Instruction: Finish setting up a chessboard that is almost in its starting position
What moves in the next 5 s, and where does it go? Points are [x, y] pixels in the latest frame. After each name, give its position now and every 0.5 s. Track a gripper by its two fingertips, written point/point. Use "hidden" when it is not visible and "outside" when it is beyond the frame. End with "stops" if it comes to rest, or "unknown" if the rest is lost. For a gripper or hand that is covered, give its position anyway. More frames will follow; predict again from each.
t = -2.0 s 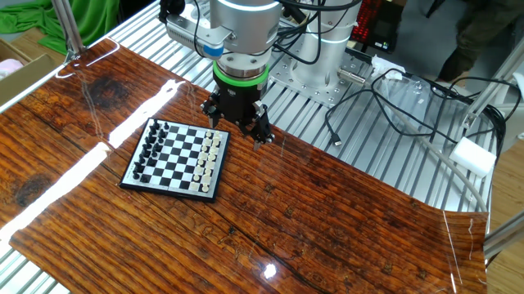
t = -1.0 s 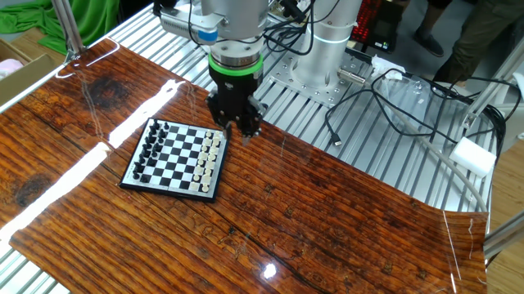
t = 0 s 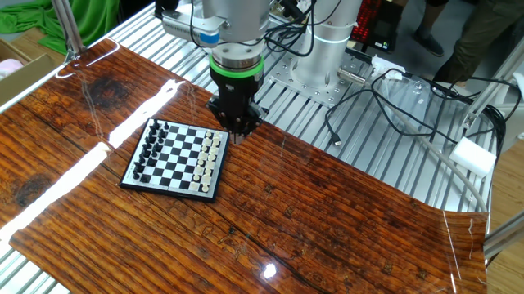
gripper: [239, 144]/[239, 144] [248, 152]/[248, 152] [254, 164]/[254, 164] [256, 178]/[256, 178] [250, 201]/[250, 201] stops

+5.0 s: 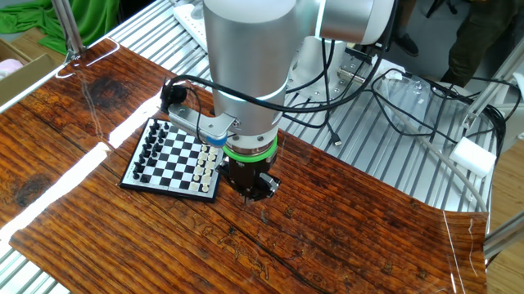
gripper: [249, 202]/[249, 202] [250, 203]/[250, 203] [250, 201]/[250, 201] [250, 200]/[250, 200] [244, 212]/[244, 212] [238, 226]/[238, 226] [232, 232]/[232, 232] stops

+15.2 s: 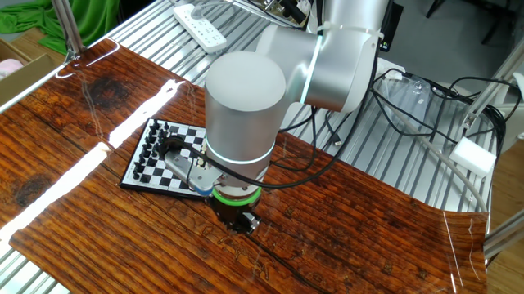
black chess pawn: [232, 229] [232, 223] [231, 213] [229, 203] [229, 202] [230, 196] [227, 191] [204, 197] [182, 199] stops
gripper: [234, 231]/[232, 230] [234, 222]/[232, 221] [233, 212]/[231, 210] [232, 206]/[230, 205] [232, 205]/[230, 204] [232, 196]/[230, 195] [230, 195]/[228, 195] [209, 202]/[207, 202] [189, 205]/[187, 204] stops

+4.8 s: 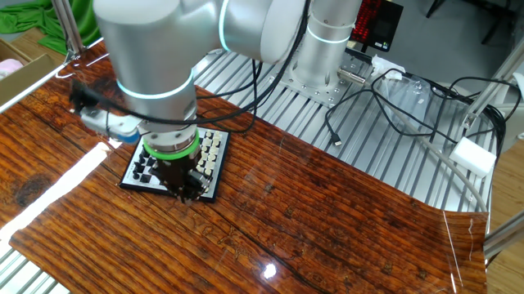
black chess pawn: [183, 200] [183, 201] [183, 200] [185, 201] [184, 201] [185, 201] [189, 190] [185, 180] [174, 170] [163, 162] [159, 159]
gripper: [190, 202]/[188, 201] [189, 204]/[187, 203] [189, 203]/[188, 202] [189, 203]/[188, 201] [189, 203]/[187, 202] [190, 203]/[188, 201] [196, 190]/[194, 188] [187, 177]/[185, 176] [177, 166]/[175, 165] [165, 163]/[163, 162] [158, 164]/[156, 163]

